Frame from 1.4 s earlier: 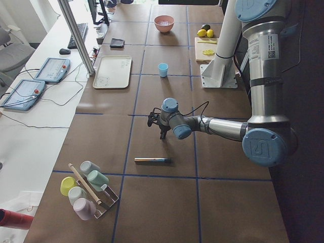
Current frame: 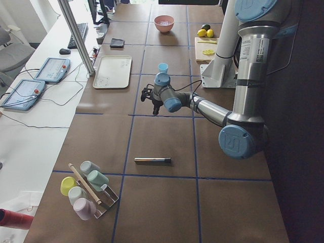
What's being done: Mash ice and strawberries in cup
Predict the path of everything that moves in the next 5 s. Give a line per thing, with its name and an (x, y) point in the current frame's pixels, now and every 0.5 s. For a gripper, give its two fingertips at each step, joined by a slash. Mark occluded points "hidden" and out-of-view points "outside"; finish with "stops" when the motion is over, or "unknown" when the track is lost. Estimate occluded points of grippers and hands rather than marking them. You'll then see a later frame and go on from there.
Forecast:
robot's left gripper: (155, 98)/(156, 95) (162, 70)/(163, 67) (165, 61)/(165, 58) (165, 62)/(165, 59) (164, 63)/(164, 55) (159, 69)/(160, 61) (146, 89)/(151, 79) (140, 122)/(148, 109) (143, 148)/(149, 133) (139, 163)/(142, 148) (144, 165)/(147, 150)

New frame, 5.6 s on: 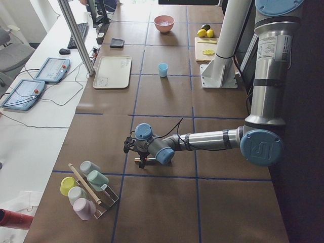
steel muddler with black tip: (153, 160) (153, 160) (151, 155) (147, 139) (143, 112) (139, 84) (148, 68) (157, 51) (160, 50) (161, 55) (161, 57)
robot's left gripper: (144, 166)/(147, 152) (144, 164)/(146, 154) (144, 159)/(145, 155) (134, 141)/(136, 137) (125, 111)/(128, 108) (133, 79)/(136, 77) (143, 58)/(146, 56) (152, 42)/(156, 40) (154, 43)/(157, 42) (158, 47)/(162, 45) (158, 50)/(161, 48)

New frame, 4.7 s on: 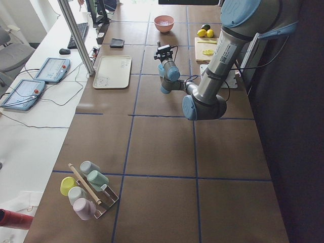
steel muddler with black tip: (161, 57) (161, 58) (160, 55) (158, 47) (156, 45) (154, 57) (153, 68) (152, 92) (152, 117) (152, 141) (154, 152)
robot's left gripper: (158, 48)/(162, 47) (158, 50)/(161, 49) (156, 49)/(160, 48) (152, 40)/(156, 39) (151, 32)/(155, 31) (151, 45)/(154, 44) (145, 66)/(148, 65) (138, 92)/(140, 90) (141, 122)/(142, 119) (142, 147)/(143, 143) (146, 161)/(147, 157)

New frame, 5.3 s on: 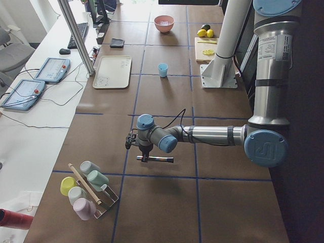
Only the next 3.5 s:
robot's left gripper: (147, 163)/(148, 158) (146, 165)/(148, 152) (137, 169)/(142, 154) (133, 176)/(138, 158) (137, 180)/(141, 161) (139, 184)/(143, 165) (142, 186)/(145, 166) (142, 186)/(146, 167)

